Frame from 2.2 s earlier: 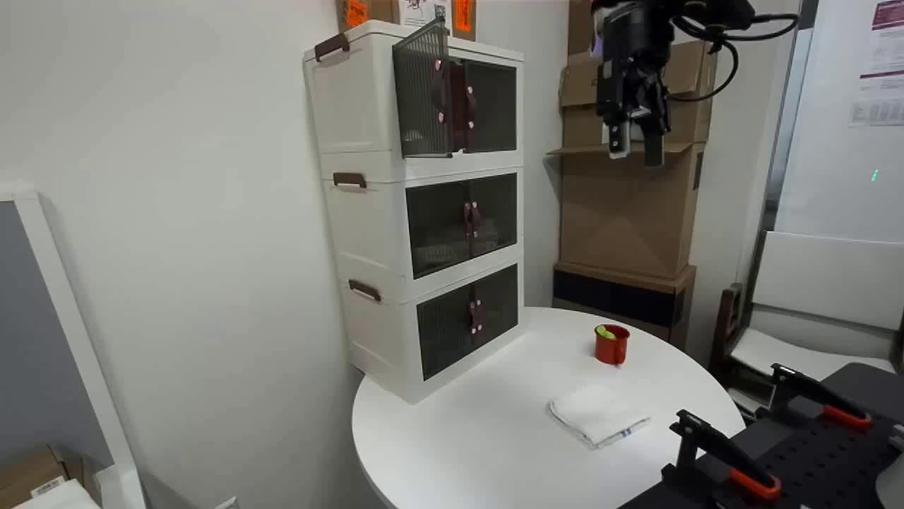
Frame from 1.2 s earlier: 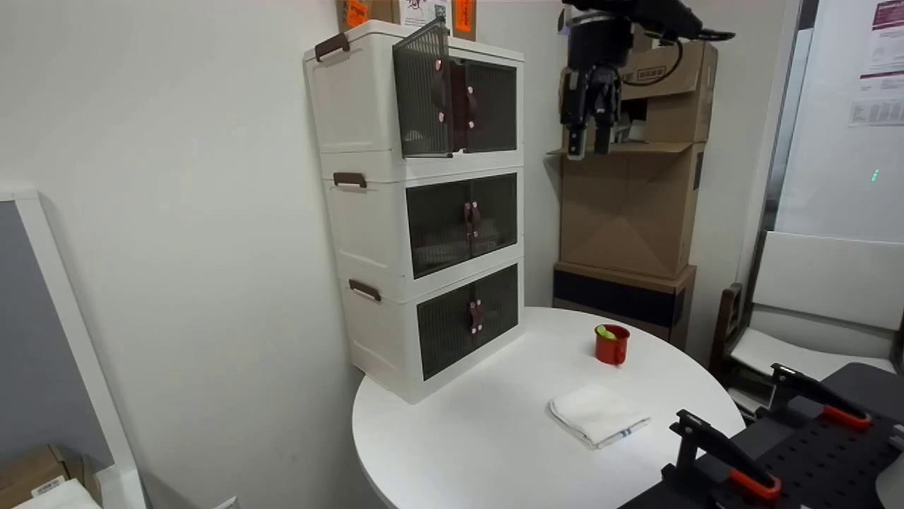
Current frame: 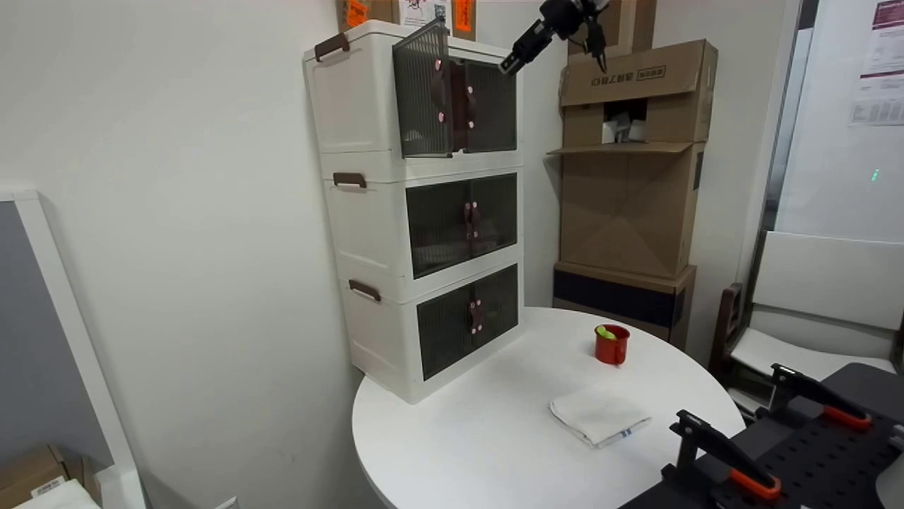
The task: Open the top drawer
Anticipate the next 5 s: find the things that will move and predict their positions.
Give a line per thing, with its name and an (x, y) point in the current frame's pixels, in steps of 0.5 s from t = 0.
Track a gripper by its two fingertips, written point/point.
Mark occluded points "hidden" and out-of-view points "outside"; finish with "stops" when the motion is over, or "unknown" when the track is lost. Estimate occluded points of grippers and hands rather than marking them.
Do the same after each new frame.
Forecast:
gripper: (510, 75)/(502, 74) (509, 80)/(514, 70) (513, 95)/(528, 81) (489, 105)/(503, 92) (474, 114)/(487, 103) (482, 110)/(491, 101) (486, 111)/(494, 103) (475, 114)/(482, 107) (468, 116)/(474, 111) (466, 118)/(469, 116) (466, 118)/(467, 117)

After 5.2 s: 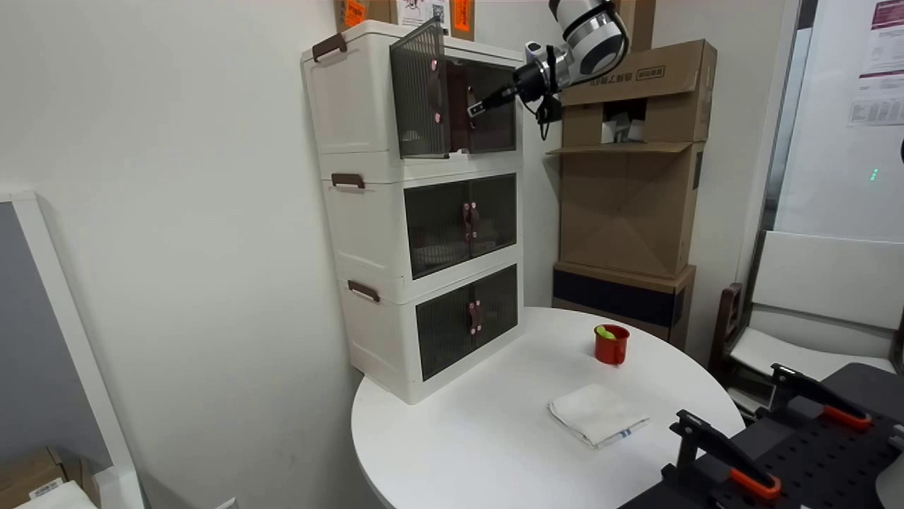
dark translucent ribbed cabinet door: (492, 106) (503, 105) (506, 105) stops
gripper: (469, 117)/(469, 117) (488, 117)/(488, 116) (497, 114)/(498, 113) (511, 104)/(509, 107) (539, 90)/(526, 96) (540, 56)/(523, 56) outside outside (534, 43)/(498, 41) (538, 57)/(503, 56) (539, 64)/(503, 64)

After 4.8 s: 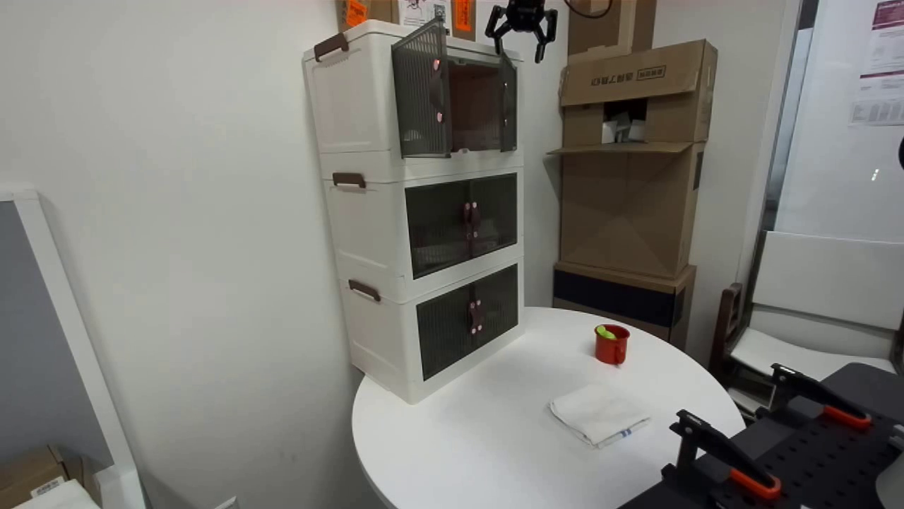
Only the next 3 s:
dark translucent ribbed cabinet door: (509, 103) (518, 103) (532, 103) (543, 103) stops
gripper: (538, 63)/(502, 62) (545, 63)/(509, 63) (578, 54)/(541, 56) (610, 64)/(572, 68) (657, 66)/(622, 84) (638, 42)/(607, 61) outside

